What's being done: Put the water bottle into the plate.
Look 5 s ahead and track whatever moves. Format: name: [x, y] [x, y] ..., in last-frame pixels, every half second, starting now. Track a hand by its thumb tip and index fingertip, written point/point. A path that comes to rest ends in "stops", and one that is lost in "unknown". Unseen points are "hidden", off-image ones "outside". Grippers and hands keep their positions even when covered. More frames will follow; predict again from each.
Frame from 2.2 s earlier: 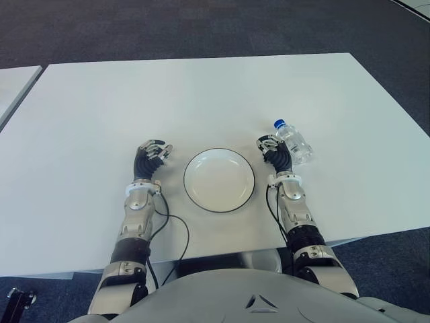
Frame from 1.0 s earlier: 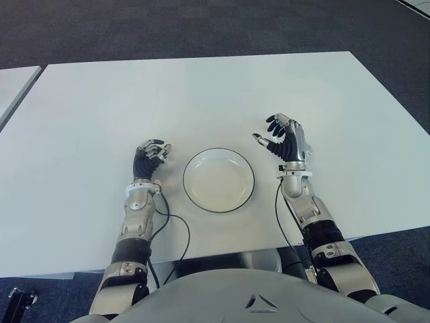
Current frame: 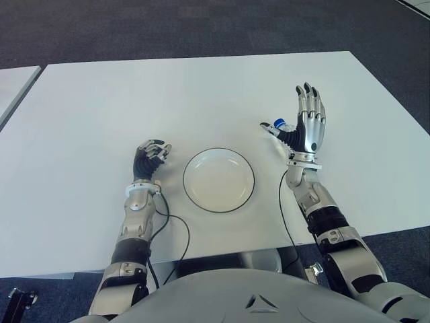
clear water bottle with blue cap: [294, 143] [294, 143] [291, 141] [288, 139] [285, 138] [284, 138] [285, 138] [286, 136] [287, 134] [286, 134] [284, 133]
right robot hand: [261, 124]/[297, 86] [261, 120]/[294, 98] [261, 125]/[291, 107] [261, 130]/[289, 117] [260, 135]/[286, 124] [260, 139]/[286, 125] [263, 140]/[289, 126] [265, 138]/[290, 125] [266, 136]/[290, 125] [265, 136]/[289, 126] [262, 135]/[288, 127]

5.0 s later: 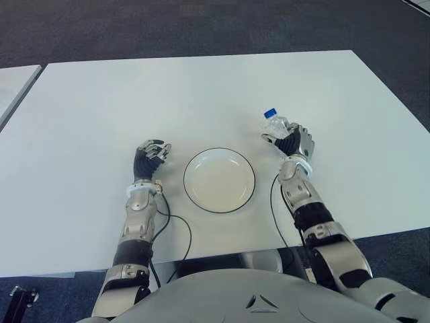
clear water bottle with blue cap: [284, 133] [278, 124] [266, 120] [242, 142] [218, 164] [214, 172] [211, 178] [211, 180] stops
right robot hand: [262, 135]/[288, 127] [255, 129]/[280, 120] [242, 129]/[263, 114] [224, 157]/[236, 131] [206, 184]/[208, 147] [207, 193]/[205, 157] [207, 199]/[203, 163] [207, 202]/[200, 164] [209, 204]/[195, 163] [208, 205]/[194, 161] [205, 202]/[195, 155]

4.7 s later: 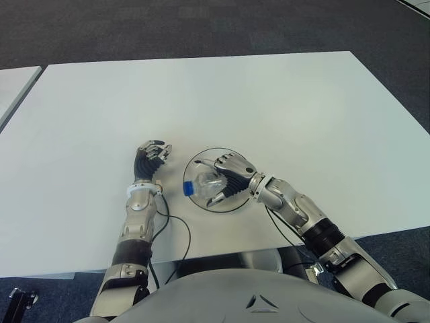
clear water bottle with blue cap: [214, 184] [214, 179] [219, 180] [223, 182] stops
right robot hand: [207, 206]/[194, 161] [204, 199]/[195, 151] [202, 190]/[198, 141] [200, 187]/[200, 136] [199, 188]/[200, 136] [200, 184]/[206, 131] [213, 156]/[238, 106] [238, 139]/[275, 101] [249, 139]/[282, 116] [256, 141]/[275, 128] [262, 135]/[271, 130]

